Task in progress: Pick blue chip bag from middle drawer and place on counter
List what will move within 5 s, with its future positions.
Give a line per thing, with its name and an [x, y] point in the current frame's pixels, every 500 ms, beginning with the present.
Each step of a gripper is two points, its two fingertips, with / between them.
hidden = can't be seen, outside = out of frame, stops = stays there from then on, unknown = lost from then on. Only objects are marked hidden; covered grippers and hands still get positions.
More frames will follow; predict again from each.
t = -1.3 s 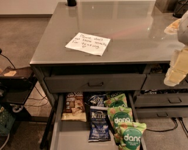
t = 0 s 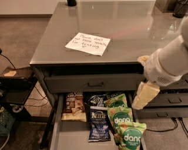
black cup: [72, 2] [72, 2] [72, 2] [72, 2] [72, 2] [68, 2] hidden hidden hidden hidden hidden
robot gripper: [139, 60]/[135, 108] [133, 65]/[129, 110] [127, 71]/[123, 112] [122, 78]/[118, 120] [111, 86]/[108, 127] [102, 90]/[100, 129] [100, 94]/[98, 130] [100, 98]/[98, 132] [100, 102]/[98, 134] [100, 105]/[98, 136] [100, 106]/[99, 137]

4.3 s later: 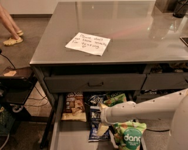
blue Kettle chip bag: [99, 125] [99, 125] [99, 125] [99, 125] [99, 125] [99, 125] [99, 126] [98, 126] [96, 124] [95, 121] [97, 110]
robot gripper: [100, 105]/[98, 135] [100, 106]/[99, 137] [101, 107]/[99, 137] [102, 108]/[99, 137] [100, 109]/[99, 137] [99, 111]/[99, 135] [98, 115]/[98, 132] [97, 117]/[96, 128] [95, 118]/[95, 124] [94, 116]/[94, 120] [97, 106]/[98, 109]

